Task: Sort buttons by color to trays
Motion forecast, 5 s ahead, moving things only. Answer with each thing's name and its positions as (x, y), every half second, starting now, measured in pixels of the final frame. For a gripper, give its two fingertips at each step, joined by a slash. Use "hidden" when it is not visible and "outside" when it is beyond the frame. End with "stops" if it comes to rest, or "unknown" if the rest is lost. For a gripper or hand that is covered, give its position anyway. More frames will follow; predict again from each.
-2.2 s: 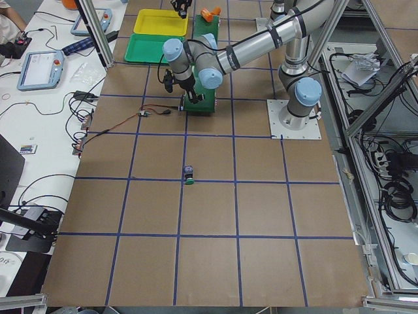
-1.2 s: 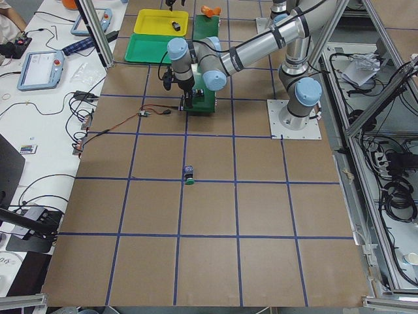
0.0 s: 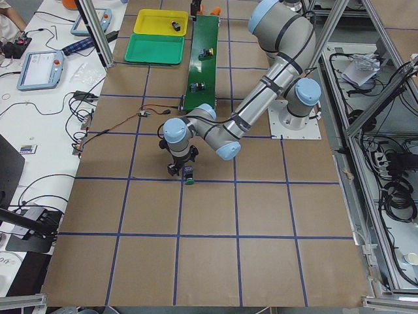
green push button: (189, 175) (189, 174) (190, 173) (188, 141) (189, 105) (197, 92) (197, 91) (198, 91) (198, 89) (198, 87) (198, 85)
green push button: (197, 87) (198, 85) (198, 83) (198, 80) (198, 78) hidden hidden hidden (199, 69) (199, 67) (200, 65)
yellow push button: (206, 53) (207, 51) (207, 49) (207, 47) (208, 46) hidden hidden hidden (163, 26) hidden hidden
robot's left gripper: (178, 172)/(192, 160) (182, 179)/(195, 166) (186, 176)/(193, 168) (184, 146)/(188, 136) (187, 104)/(187, 95) (196, 96)/(193, 89) (197, 99)/(193, 89) (192, 87)/(189, 74) (189, 59)/(186, 46) stops
robot's right gripper: (194, 19)/(198, 10) (198, 34)/(200, 25) (196, 45)/(196, 36) (197, 51)/(196, 41) (201, 52)/(201, 42) (205, 51)/(204, 43) (203, 46)/(203, 41) (185, 35)/(185, 31) (167, 38)/(167, 33) (162, 26)/(162, 21) (162, 22)/(163, 17)

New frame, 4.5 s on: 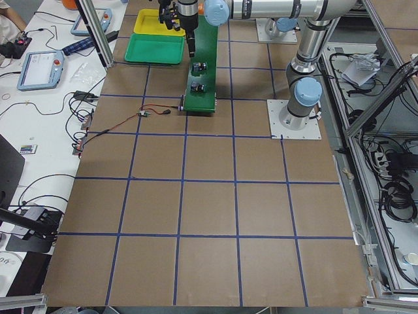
green push button: (198, 87) (198, 85) (198, 83) (198, 80) (198, 78) (199, 75) (199, 73) (199, 71) (199, 70) (199, 67) (200, 65)
green push button: (199, 67) (200, 65) (200, 63) (200, 61) (200, 59) (201, 57) (201, 55) (201, 53) (201, 51) (201, 49) (201, 48)
robot's right gripper: (162, 26)/(162, 21) (162, 22)/(163, 17) (163, 17)/(165, 7) outside (191, 1)/outside (195, 8)/outside (197, 11)/(196, 1) (199, 16)/(198, 7) (198, 23)/(197, 13) (199, 32)/(198, 23) (200, 42)/(199, 33)

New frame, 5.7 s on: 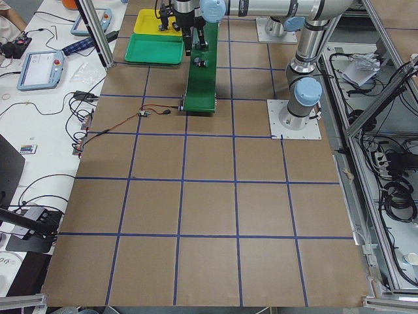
green push button: (201, 63) (201, 61) (201, 59) (201, 57) (201, 55) (202, 53) (202, 51) (202, 49) (202, 48) (202, 46) (202, 44)
green push button: (202, 45) (197, 39) (187, 35) (167, 35) (168, 39) (169, 42) stops
robot's right gripper: (203, 49)/(202, 42) (202, 47)/(201, 44) (187, 34)/(187, 31) (168, 38)/(168, 34) (169, 43)/(169, 40) (170, 41)/(171, 33) (182, 24)/(183, 14) (194, 25)/(196, 15) (198, 29)/(200, 20) (196, 40)/(198, 31) (196, 46)/(198, 36)

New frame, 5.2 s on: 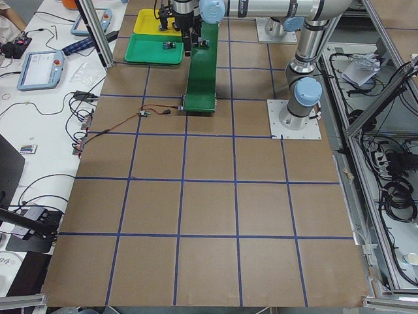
green push button: (202, 43) (198, 37) (193, 32) (176, 40) (162, 47) (162, 48) stops
robot's right gripper: (196, 47)/(199, 37) (200, 46)/(201, 41) (192, 36)/(194, 32) (167, 38)/(168, 34) (160, 48)/(161, 43) (163, 36)/(165, 28) (184, 8)/outside (209, 3)/outside outside stops

